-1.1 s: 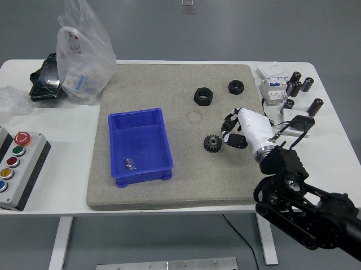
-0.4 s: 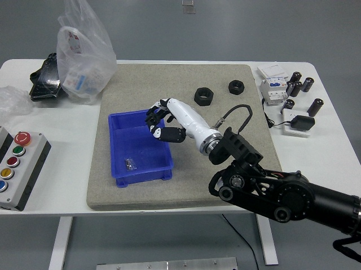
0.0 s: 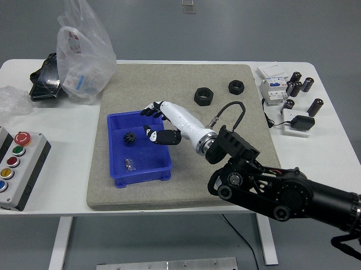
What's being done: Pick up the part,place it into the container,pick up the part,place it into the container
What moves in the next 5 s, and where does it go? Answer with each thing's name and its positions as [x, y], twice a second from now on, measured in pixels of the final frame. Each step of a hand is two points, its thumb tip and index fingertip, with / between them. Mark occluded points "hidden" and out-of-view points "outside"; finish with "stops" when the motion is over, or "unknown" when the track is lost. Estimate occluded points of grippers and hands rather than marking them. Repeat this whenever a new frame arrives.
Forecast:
small black gear: [130, 138] [120, 138] stops
large black gear: hidden [213, 143] [214, 142] [215, 142] [212, 144] [208, 132] [181, 118] [149, 138] [141, 146] [149, 134] [150, 132]
white and black robot hand: [145, 127]/[141, 114] [193, 128]/[192, 112] [197, 153]/[204, 127] [203, 153]/[209, 128] [207, 149]/[212, 130] [203, 138]/[208, 122] [178, 123]/[182, 107] [149, 127]/[151, 114] [166, 124]/[169, 111] [212, 110]/[219, 96] [263, 117]/[259, 104]

